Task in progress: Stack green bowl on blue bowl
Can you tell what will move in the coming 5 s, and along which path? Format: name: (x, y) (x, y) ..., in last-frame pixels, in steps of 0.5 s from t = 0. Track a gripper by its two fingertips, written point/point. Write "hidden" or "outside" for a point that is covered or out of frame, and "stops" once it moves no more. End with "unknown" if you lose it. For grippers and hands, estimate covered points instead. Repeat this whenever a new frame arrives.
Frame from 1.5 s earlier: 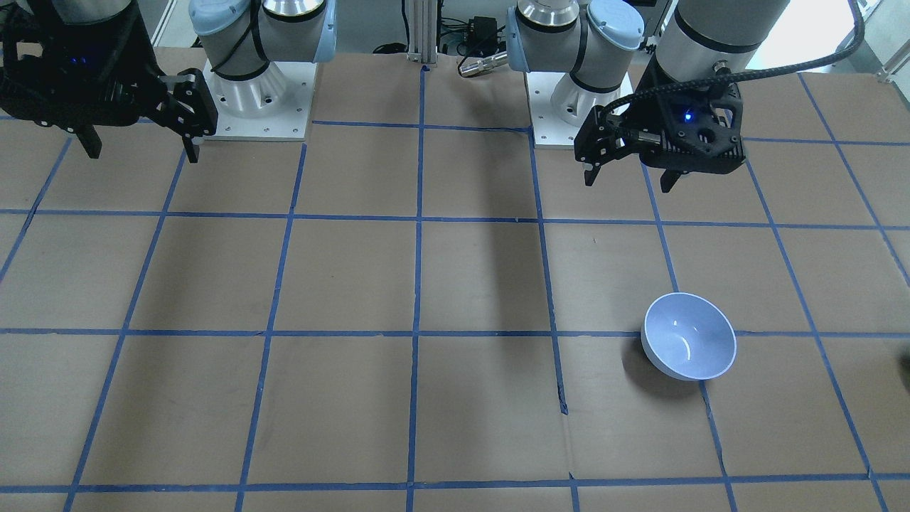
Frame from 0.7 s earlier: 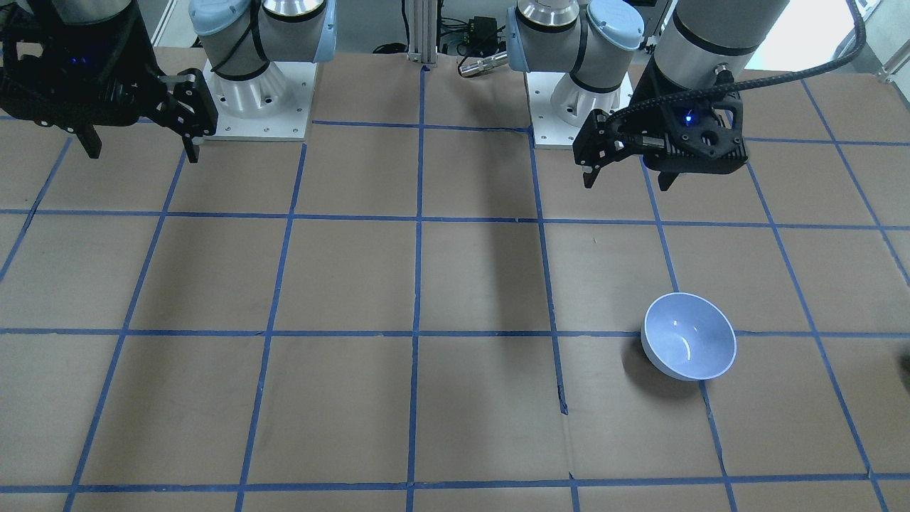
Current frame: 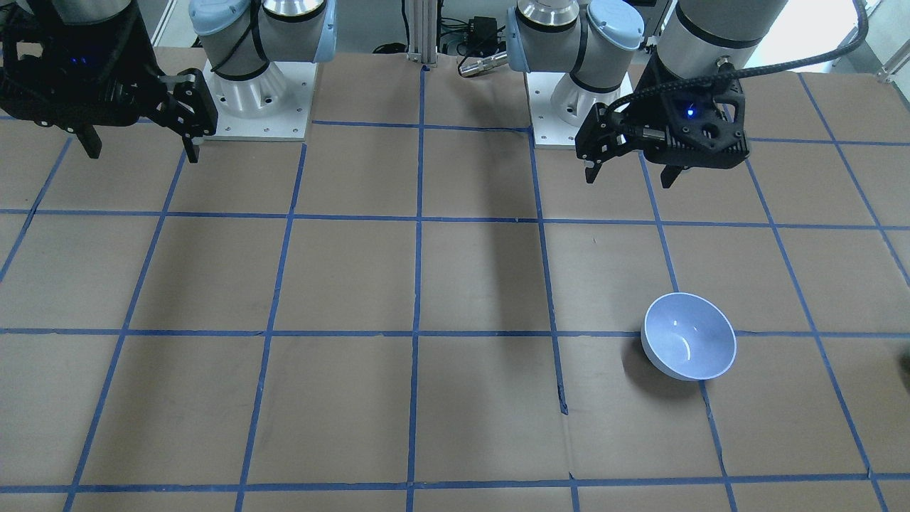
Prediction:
robot's left gripper: (660, 184)/(591, 179) (718, 200)/(649, 186) (804, 227)/(741, 204) (892, 265)/(832, 233) outside/(884, 267) outside outside outside outside outside outside

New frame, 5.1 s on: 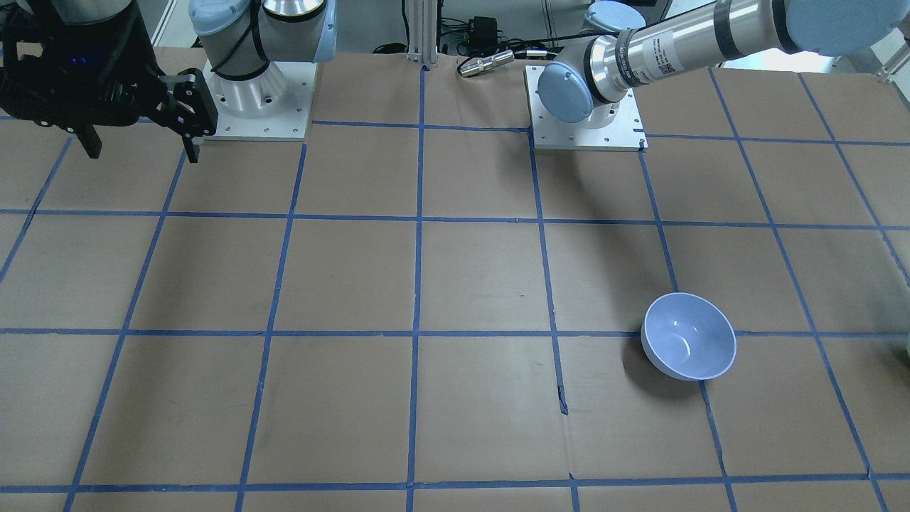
green bowl: hidden hidden hidden hidden hidden hidden (785, 303) (761, 306) (723, 310) (716, 317) (706, 323)
robot's left gripper: outside outside outside outside outside (890, 294)/(889, 291) (793, 270)/(792, 268) (717, 264)/(717, 262) (705, 276)/(705, 274) (704, 282)/(703, 278) (720, 300)/(705, 262)

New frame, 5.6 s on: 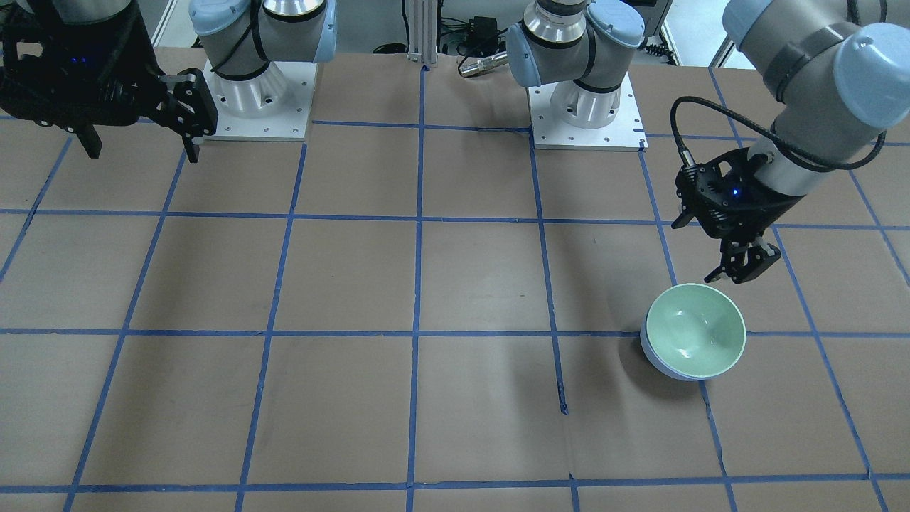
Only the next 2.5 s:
robot's left gripper: (708, 278)/(677, 229) (698, 249)/(648, 203) (673, 229)/(612, 195) (657, 209)/(592, 191) (643, 189)/(576, 176) (643, 181)/(576, 171)

